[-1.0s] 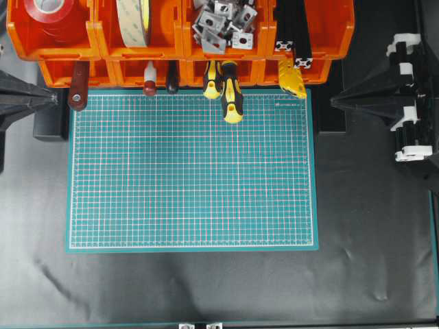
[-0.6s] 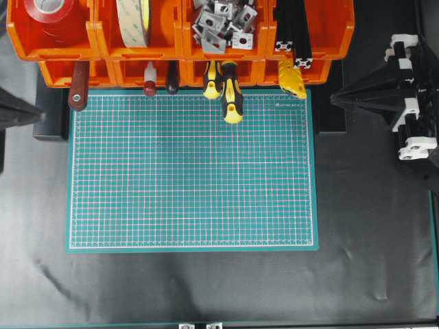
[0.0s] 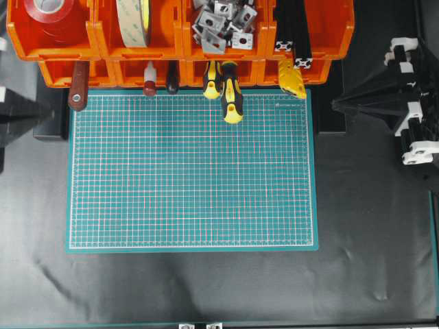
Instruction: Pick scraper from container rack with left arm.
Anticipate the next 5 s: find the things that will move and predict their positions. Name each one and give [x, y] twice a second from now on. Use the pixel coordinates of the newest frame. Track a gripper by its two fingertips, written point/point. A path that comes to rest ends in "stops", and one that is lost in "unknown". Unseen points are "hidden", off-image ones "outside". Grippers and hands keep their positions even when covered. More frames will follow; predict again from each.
wooden-handled metal scraper: [82, 56] [82, 56] [82, 56] [82, 56] [82, 56] [82, 55] [74, 89] [98, 160] [173, 177] [215, 169] [213, 170]
robot's left gripper: [50, 107]/[49, 112] [57, 119]/[59, 124] [61, 106]/[72, 141] [76, 74]/[89, 124] [80, 82]/[88, 112] [78, 88]/[84, 109] [48, 119]/[54, 136] [62, 219]/[63, 235] [173, 213]/[168, 223] [214, 184]/[206, 192] [215, 182]/[207, 191]
robot's right gripper: [349, 92]/[348, 84] [348, 96]/[347, 88] [347, 99]/[345, 91] [346, 99]/[345, 91] [347, 99]/[346, 91] [348, 99]/[347, 91] [349, 98]/[347, 90] [351, 95]/[350, 87] [357, 92]/[356, 84] stops

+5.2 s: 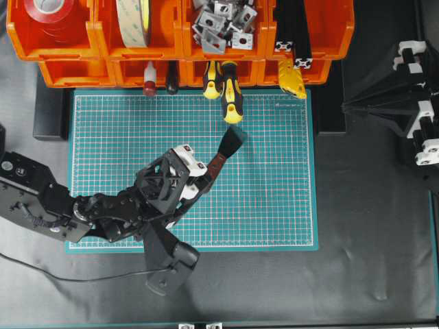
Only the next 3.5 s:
wooden-handled metal scraper: [213, 170] [207, 176] [205, 177] stops
robot's left gripper: [215, 178]/[206, 190] [205, 160]/[198, 207] [167, 171]/[182, 218] [126, 186]/[129, 240] [25, 115]/[11, 183] outside outside outside
robot's right gripper: [359, 92]/[357, 85] [360, 92]/[359, 85] [358, 93]/[357, 85] [359, 95]/[357, 87] [370, 89]/[368, 81] [373, 87]/[371, 79] stops

